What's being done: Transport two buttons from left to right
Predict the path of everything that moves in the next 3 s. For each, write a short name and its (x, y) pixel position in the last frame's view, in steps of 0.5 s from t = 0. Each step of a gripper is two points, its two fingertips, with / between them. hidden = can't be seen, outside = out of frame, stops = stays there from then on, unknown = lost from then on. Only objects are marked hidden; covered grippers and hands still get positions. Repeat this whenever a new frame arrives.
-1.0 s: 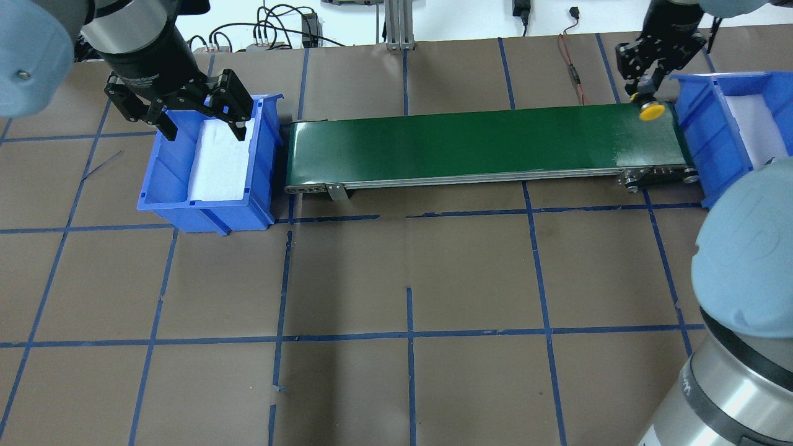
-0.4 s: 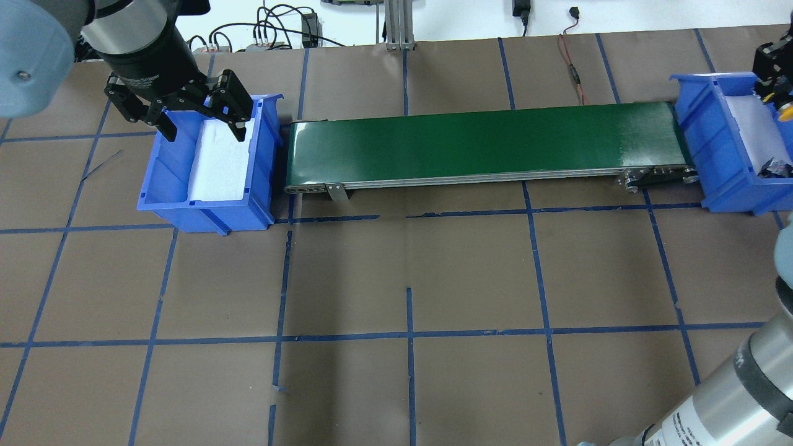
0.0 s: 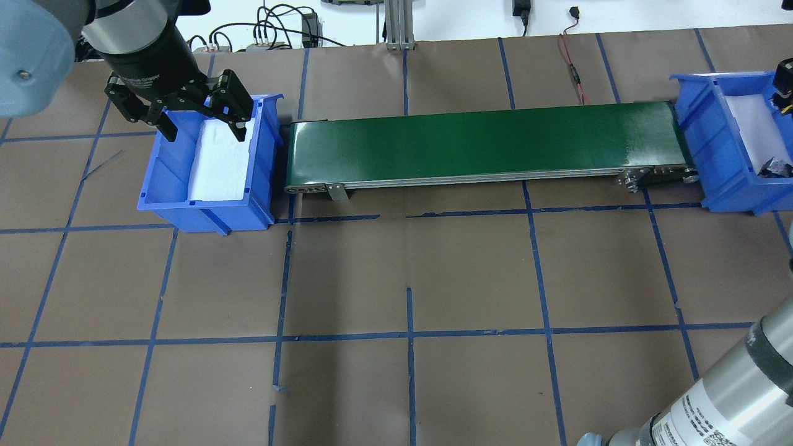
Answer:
yellow push button: (791, 109) (748, 136) (730, 112) stops
robot's right gripper: (783, 102)/outside (772, 107)/outside (757, 98)/outside (627, 85)/(682, 76) (493, 105)/(552, 100) (510, 126)/(572, 123) (518, 141)/(579, 138)

